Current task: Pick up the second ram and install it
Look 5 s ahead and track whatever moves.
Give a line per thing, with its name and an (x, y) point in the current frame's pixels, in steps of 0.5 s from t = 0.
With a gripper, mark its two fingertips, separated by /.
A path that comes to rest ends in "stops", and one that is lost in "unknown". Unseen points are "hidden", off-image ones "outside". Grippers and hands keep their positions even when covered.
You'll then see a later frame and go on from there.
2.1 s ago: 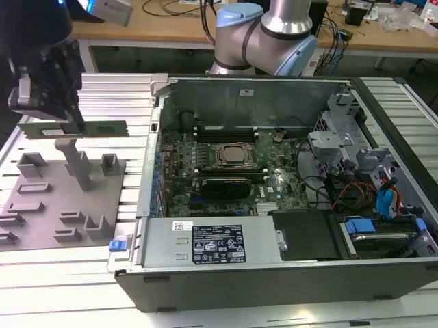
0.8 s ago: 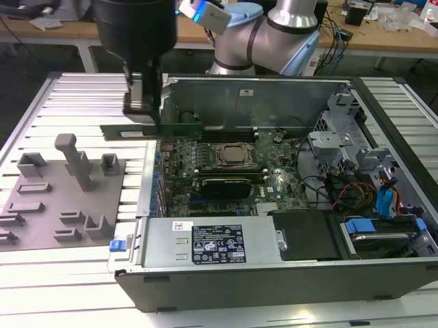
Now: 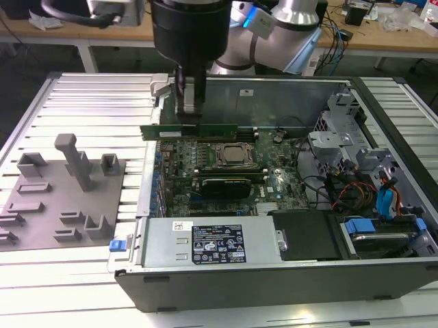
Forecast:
green RAM stick: (189, 132) (207, 133) (231, 136) (255, 141) (263, 139) (267, 139) (268, 140) (268, 142) (265, 145) (263, 149) (259, 153)
black robot gripper: (190, 135)/(191, 129) (209, 136)/(210, 130) (233, 140)/(233, 134) (258, 143)/(256, 138) (266, 142)/(264, 137) (269, 143)/(268, 137) (270, 143)/(269, 138) (270, 145)/(268, 139) (267, 148)/(266, 143) (265, 152)/(264, 146) (261, 156)/(260, 150)

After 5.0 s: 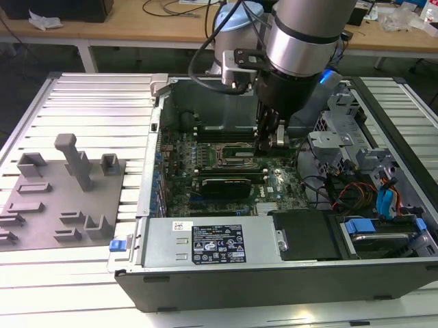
green RAM stick: (259, 153) (252, 155) (245, 155) (240, 155) (238, 159) (236, 162) (235, 164) (234, 166) stops
black robot gripper: (261, 156)/(260, 150) (254, 157)/(253, 152) (248, 157)/(247, 152) (242, 157)/(241, 152) (239, 160)/(239, 156) (237, 163)/(237, 159) (236, 166)/(236, 162) (235, 167)/(235, 163) stops

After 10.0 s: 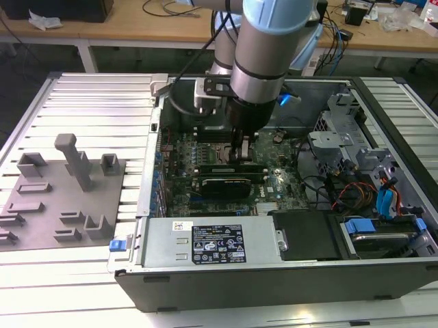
black robot gripper: (235, 165)/(235, 156) (236, 160)/(235, 152) (239, 159)/(238, 151) (246, 162)/(245, 155) (253, 165)/(252, 160) (260, 168)/(259, 164) (255, 168)/(255, 164) (248, 167)/(248, 164) (240, 166)/(240, 163) (235, 166)/(235, 163) (231, 165)/(231, 162)

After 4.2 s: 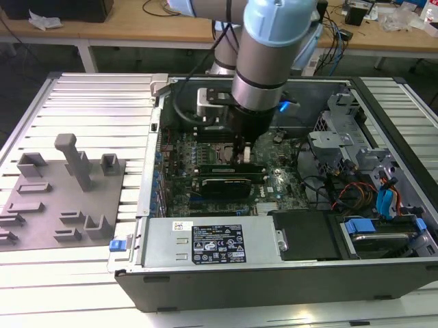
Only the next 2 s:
black robot gripper: (237, 166)/(237, 163) (234, 165)/(234, 162) (230, 164)/(230, 162) (226, 163)/(226, 161) (222, 163)/(222, 160)

